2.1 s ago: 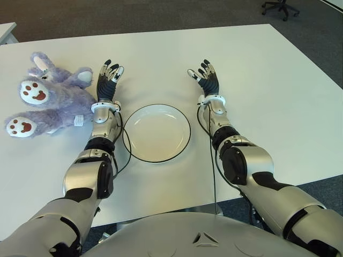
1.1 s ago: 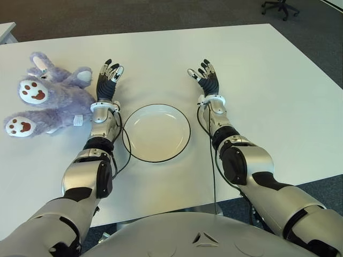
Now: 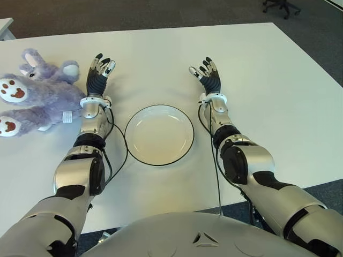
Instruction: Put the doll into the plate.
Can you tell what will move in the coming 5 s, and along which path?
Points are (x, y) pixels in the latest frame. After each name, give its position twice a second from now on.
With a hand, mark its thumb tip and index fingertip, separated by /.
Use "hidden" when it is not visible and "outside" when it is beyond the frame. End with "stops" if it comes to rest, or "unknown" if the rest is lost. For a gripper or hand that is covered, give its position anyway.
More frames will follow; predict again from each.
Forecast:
left robot hand: (113, 61)/(101, 54) (104, 41)/(90, 32) (102, 35)/(88, 26) (102, 30)/(88, 18) (103, 26)/(89, 14) (107, 18)/(92, 5) (108, 7)/(90, 0) (105, 2)/(84, 0) (102, 1)/(79, 0) (99, 0)/(70, 0) (97, 2)/(61, 0)

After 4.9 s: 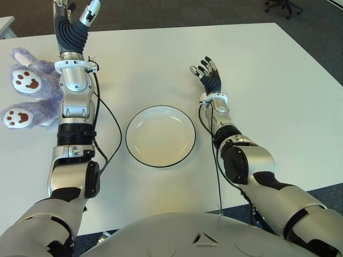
purple plush rabbit doll: (44, 89) (45, 89) (45, 90) (46, 91) (46, 93) (44, 95) (42, 95) (39, 95) stops
left robot hand: (97, 0)/(64, 0) (99, 7)/(56, 0) (97, 17)/(52, 2) (93, 29)/(47, 7) (88, 41)/(43, 11) (84, 47)/(39, 16) (81, 52)/(37, 24) (76, 53)/(32, 25) (74, 54)/(30, 24) (76, 39)/(31, 14) (81, 19)/(33, 2)

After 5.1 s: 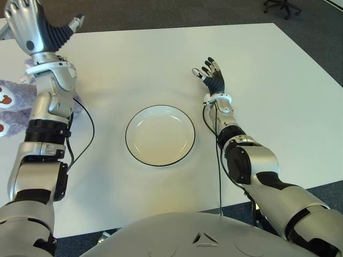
left robot hand: (83, 15)/(34, 0) (85, 7)/(35, 0) (81, 0)/(27, 0) (70, 0)/(14, 0) (65, 0)/(10, 0) (59, 2)/(10, 0) (54, 11)/(8, 0) (52, 22)/(7, 0) (50, 32)/(7, 1) (48, 46)/(12, 9) (52, 58)/(20, 23)

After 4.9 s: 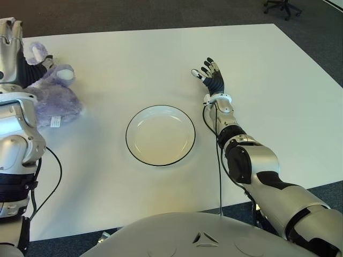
left robot hand: (51, 56)/(19, 21) (55, 65)/(24, 32) (59, 70)/(30, 40) (65, 78)/(38, 49) (72, 85)/(45, 56) (75, 87)/(46, 59) (73, 91)/(46, 67) (73, 96)/(47, 72) (74, 98)/(47, 76) (73, 99)/(46, 78) (68, 97)/(45, 78)

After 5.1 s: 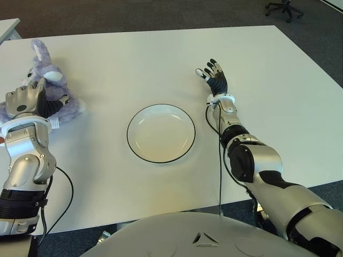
left robot hand: (68, 96)/(44, 78) (64, 93)/(46, 77) (58, 92)/(43, 79) (54, 92)/(39, 81) (52, 91)/(37, 81) (50, 91)/(36, 79) (48, 91)/(34, 78) (45, 88)/(33, 78) (44, 85)/(34, 77) (51, 83)/(38, 73) (60, 82)/(42, 67)

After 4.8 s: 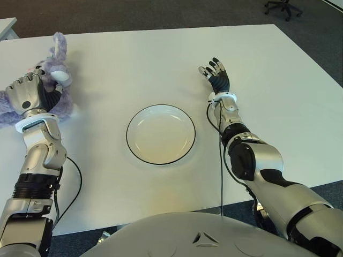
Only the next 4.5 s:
left robot hand: (60, 85)/(41, 69) (61, 79)/(43, 64) (63, 76)/(43, 58) (63, 75)/(42, 56) (63, 73)/(45, 54) (63, 70)/(48, 53) (66, 67)/(54, 52) (69, 68)/(59, 53) (71, 68)/(63, 55) (73, 68)/(67, 56)

